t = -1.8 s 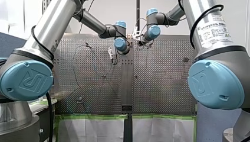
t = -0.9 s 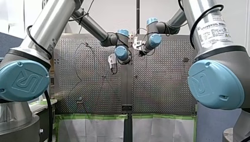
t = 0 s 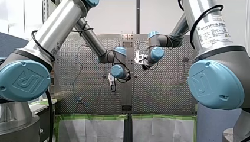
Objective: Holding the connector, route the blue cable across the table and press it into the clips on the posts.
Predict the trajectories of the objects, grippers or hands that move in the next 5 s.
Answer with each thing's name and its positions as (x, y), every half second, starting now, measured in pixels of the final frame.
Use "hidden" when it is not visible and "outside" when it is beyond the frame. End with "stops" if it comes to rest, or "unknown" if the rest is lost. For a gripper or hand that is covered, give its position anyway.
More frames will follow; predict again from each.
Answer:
thin blue cable with connector: (98, 76) (99, 78) (101, 78) (101, 77) (102, 77) (103, 77) (104, 76) (105, 75) (106, 75) (107, 74) (108, 74)
robot's left gripper: (129, 76) (130, 77) (132, 75) (131, 77) (131, 78) (130, 78) (130, 80) (131, 76) (138, 74) (146, 71) (147, 77)
robot's right gripper: (144, 67) (147, 75) (149, 77) (149, 75) (151, 78) (153, 76) (154, 75) (155, 75) (158, 69) (160, 69) (161, 66)

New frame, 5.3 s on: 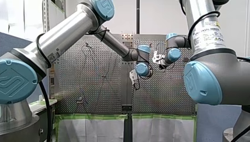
thin blue cable with connector: (109, 74) (109, 74) (109, 74) (110, 72) (110, 71) (110, 70) (111, 69) stops
robot's left gripper: (149, 72) (148, 74) (148, 73) (148, 74) (147, 69) (148, 57) (148, 53) (148, 47) (144, 48) (143, 48) (145, 49)
robot's right gripper: (161, 66) (160, 66) (161, 66) (161, 66) (160, 58) (160, 50) (160, 47) (160, 44) (161, 45) (161, 42) (162, 42)

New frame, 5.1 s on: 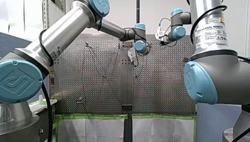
robot's left gripper: (146, 50) (145, 53) (144, 44) (139, 35) (131, 27) (128, 32) (131, 54) (126, 67) (122, 73) (115, 83) (111, 87)

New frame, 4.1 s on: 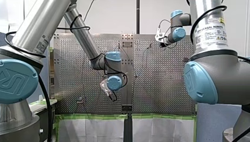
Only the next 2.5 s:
robot's left gripper: (121, 75) (114, 84) (111, 87) stops

